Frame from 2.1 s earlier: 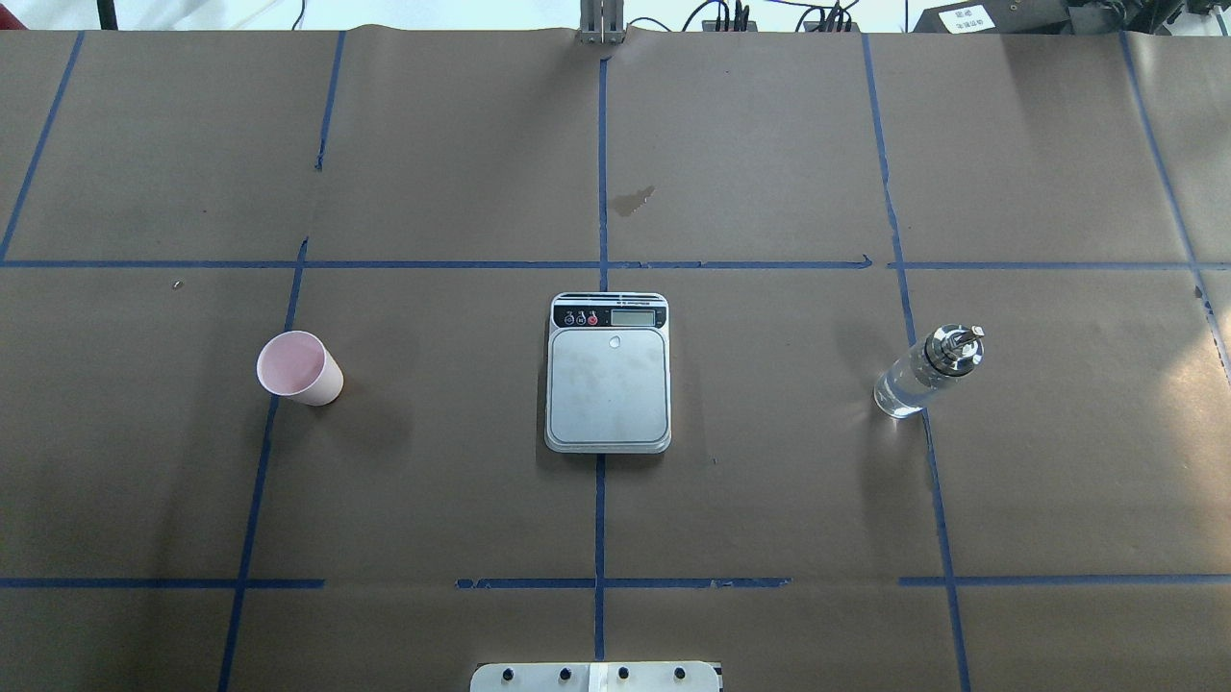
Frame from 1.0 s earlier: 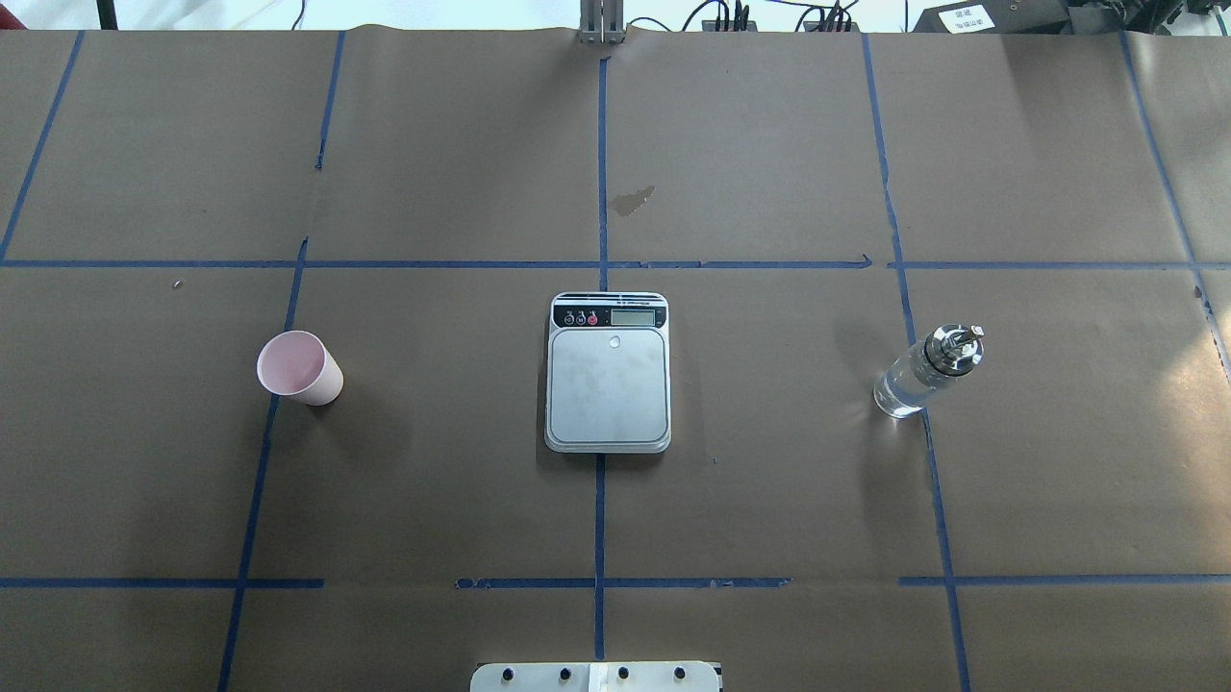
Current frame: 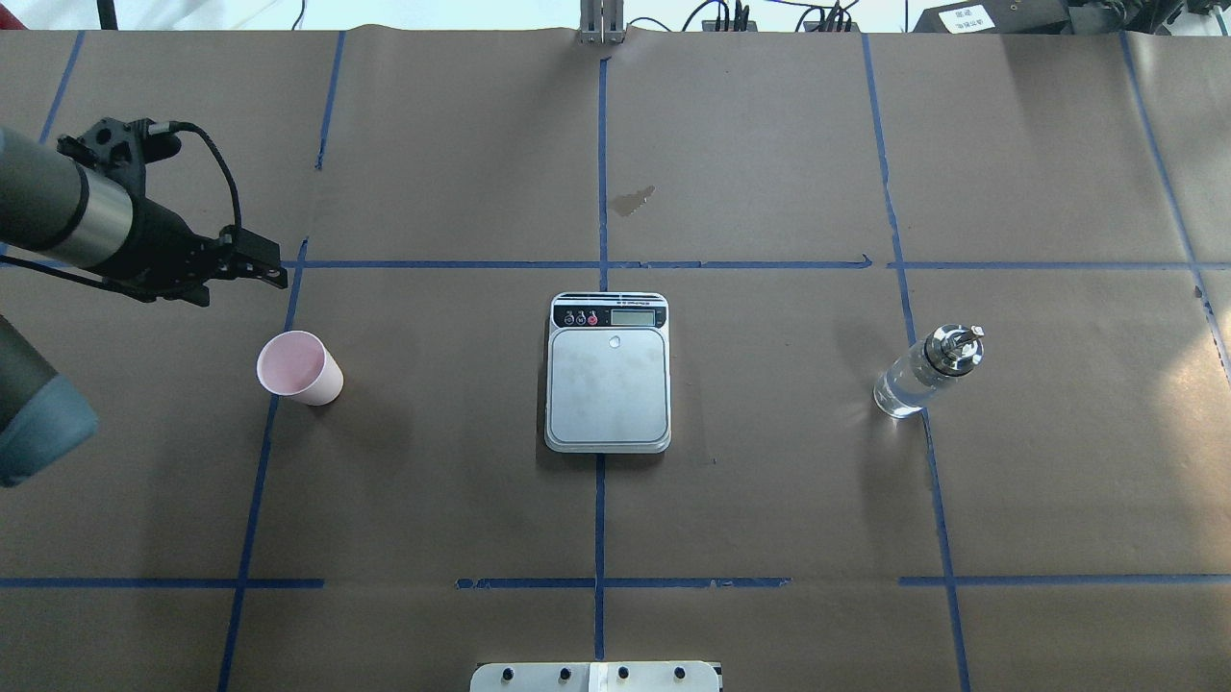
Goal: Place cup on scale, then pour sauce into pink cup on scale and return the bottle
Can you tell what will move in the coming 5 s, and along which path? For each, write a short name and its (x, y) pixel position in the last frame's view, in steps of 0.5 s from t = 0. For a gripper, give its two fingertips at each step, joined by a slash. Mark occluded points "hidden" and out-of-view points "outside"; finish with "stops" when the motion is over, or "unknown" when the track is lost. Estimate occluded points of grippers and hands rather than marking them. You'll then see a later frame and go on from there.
pink cup: (300, 367) (300, 367) (300, 367) (300, 367) (304, 366) (382, 331) (477, 312) (538, 338) (599, 364) (615, 370) (614, 369)
robot's left gripper: (209, 294)/(281, 280) (231, 358)/(304, 340) (224, 377)/(297, 360) (235, 385)/(299, 371) (277, 377)/(281, 376) (334, 333)/(336, 333) (489, 335)/(492, 333) (558, 379)/(561, 378) (583, 385)/(586, 384) (562, 393)/(603, 373) (501, 343)/(584, 310)

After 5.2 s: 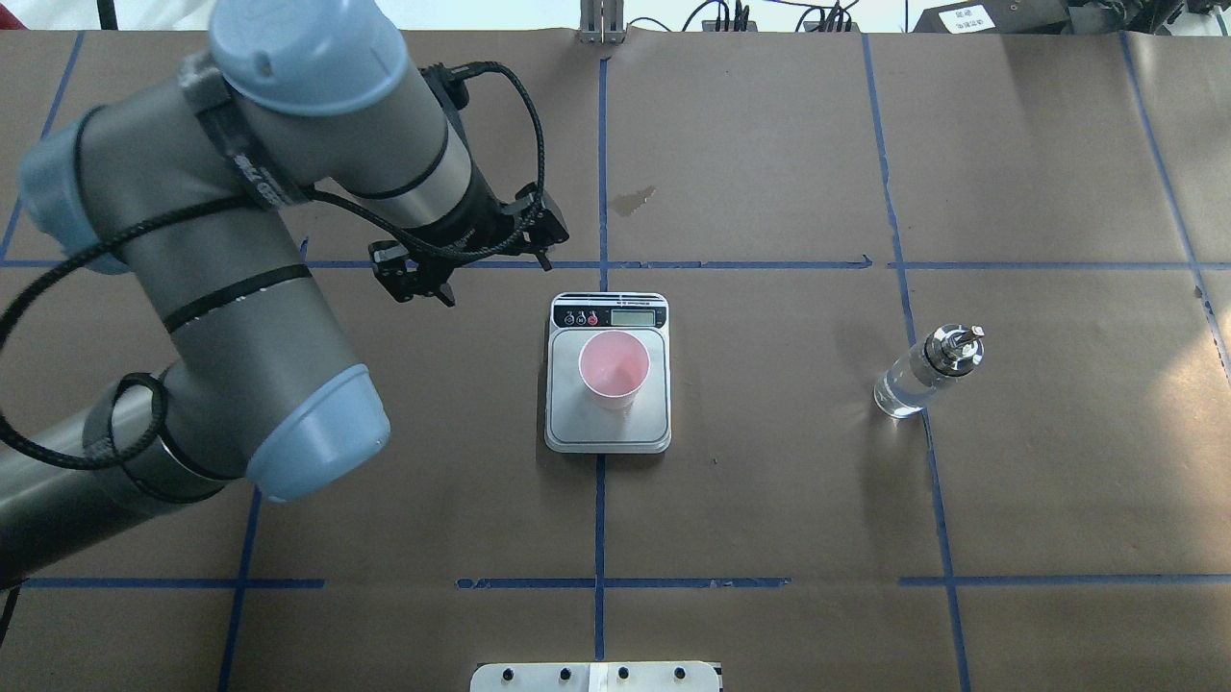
clear bottle with metal spout: (927, 371) (927, 371) (927, 371) (927, 371) (927, 371) (927, 371) (927, 371) (929, 366) (922, 335) (914, 276) (881, 247)
robot's left gripper: (449, 293)/(537, 262) (311, 208)/(407, 189) (132, 143)/(234, 146) (32, 136)/(132, 161) (5, 161)/(95, 195) outside/(87, 188) outside/(84, 184) outside/(82, 169) stops
robot's right gripper: outside (1082, 336)/(1170, 353) (950, 409)/(1033, 423) (902, 416)/(983, 421) (891, 399)/(971, 400) (887, 386)/(964, 385) (880, 367)/(957, 365) (882, 359)/(959, 357) (881, 330)/(935, 327) (875, 269)/(932, 257) (839, 246)/(893, 216)

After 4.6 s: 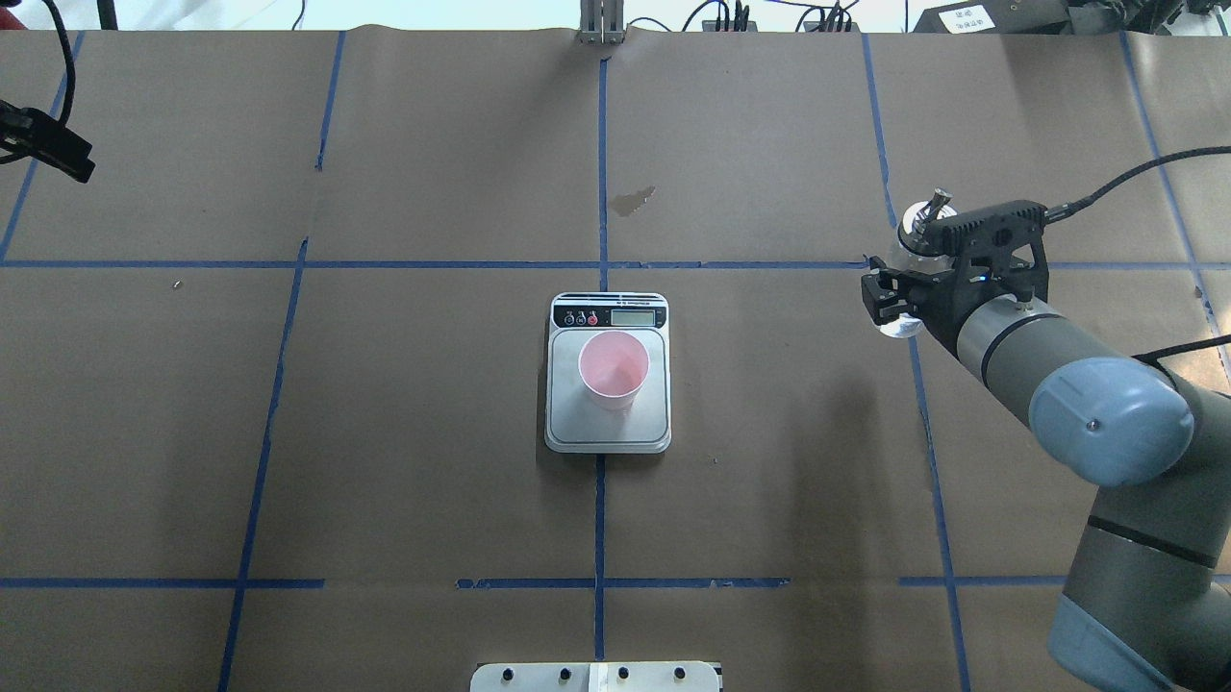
clear bottle with metal spout: (914, 269) (877, 245) (814, 271) (787, 295) (765, 294) (761, 276) (758, 261) (762, 263) (759, 280) (748, 300) (755, 304)
robot's right gripper: (872, 264)/(928, 251) (837, 248)/(890, 216) (784, 278)/(820, 238) (763, 303)/(788, 263) (745, 296)/(759, 259) (746, 278)/(741, 241) (751, 264)/(737, 228) (754, 262)/(739, 225) (744, 286)/(746, 248) (726, 304)/(748, 268) (720, 308)/(762, 274)

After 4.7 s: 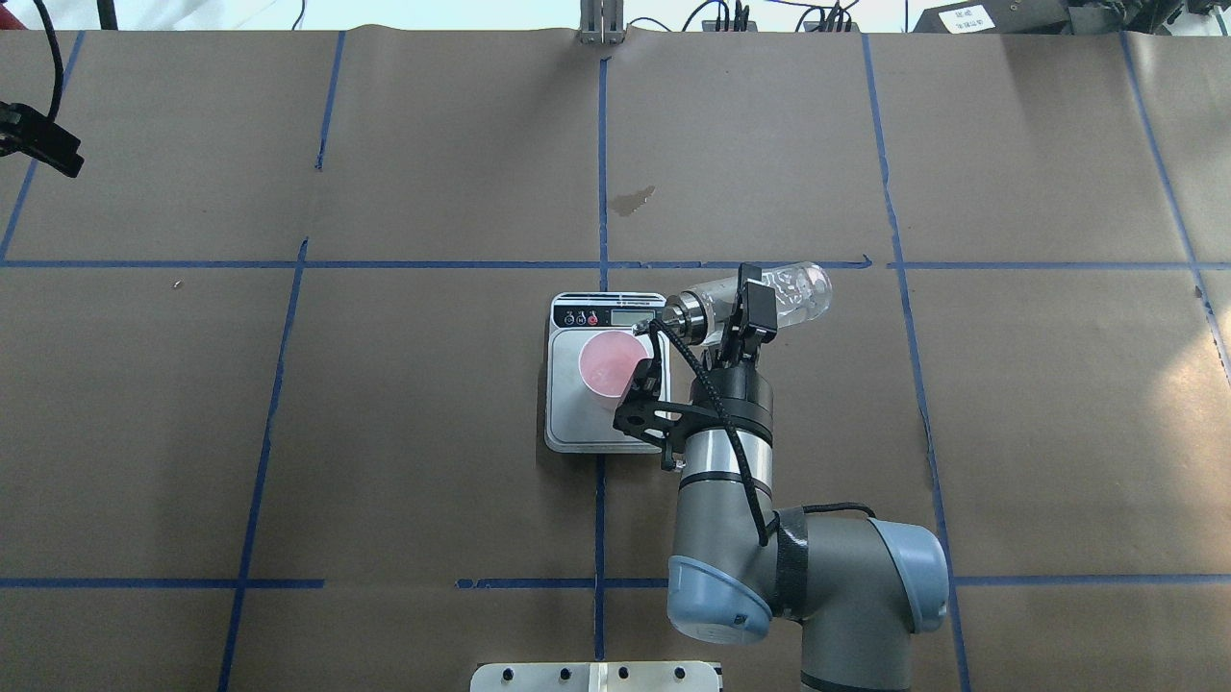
clear bottle with metal spout: (744, 306) (762, 303) (779, 300) (835, 304) (897, 308) (926, 313) (941, 322) (944, 333) (941, 340) stops
robot's right gripper: (719, 307)/(749, 272) (731, 308)/(781, 276) (763, 296)/(822, 277) (817, 299)/(876, 290) (862, 293)/(919, 297) (903, 296)/(957, 307) (915, 306)/(968, 318) (914, 317)/(967, 329) (913, 323)/(966, 334) (903, 325)/(979, 341) (893, 352)/(970, 369)

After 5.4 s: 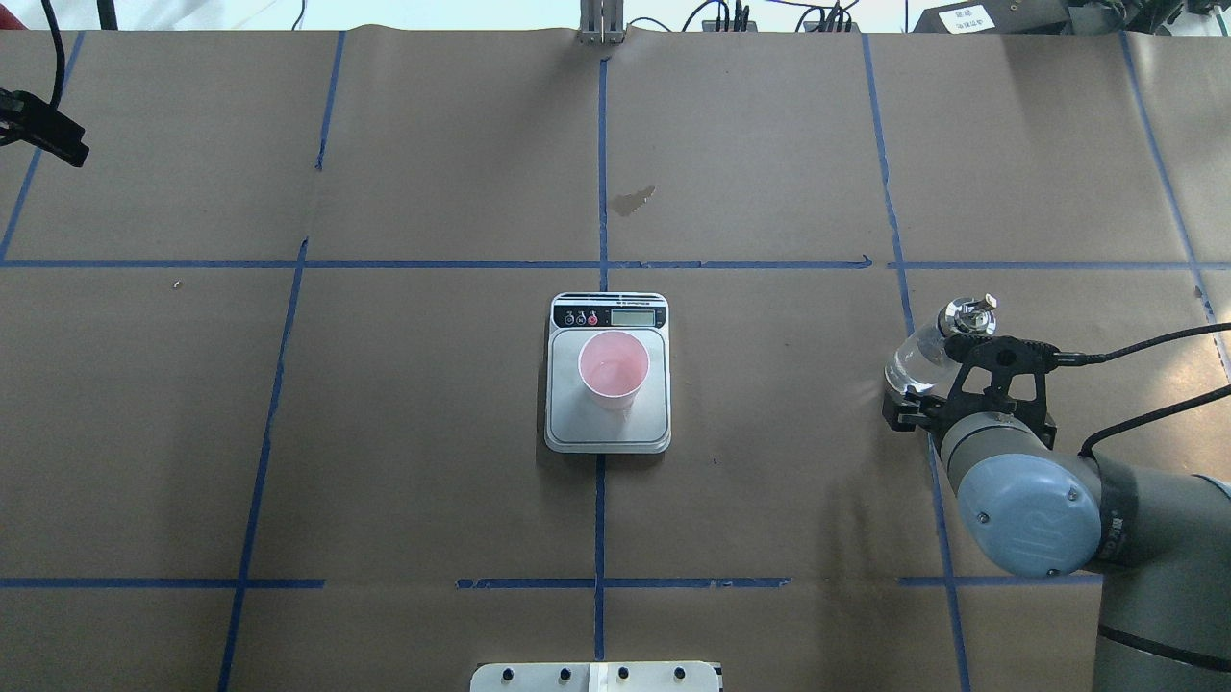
robot's left gripper: outside/(77, 156) outside/(76, 156) outside/(80, 156) outside/(56, 147) outside outside outside outside outside outside outside
robot's right gripper: (909, 395)/(993, 407) (974, 416)/(1071, 413) (1160, 329)/outside outside outside outside outside stops

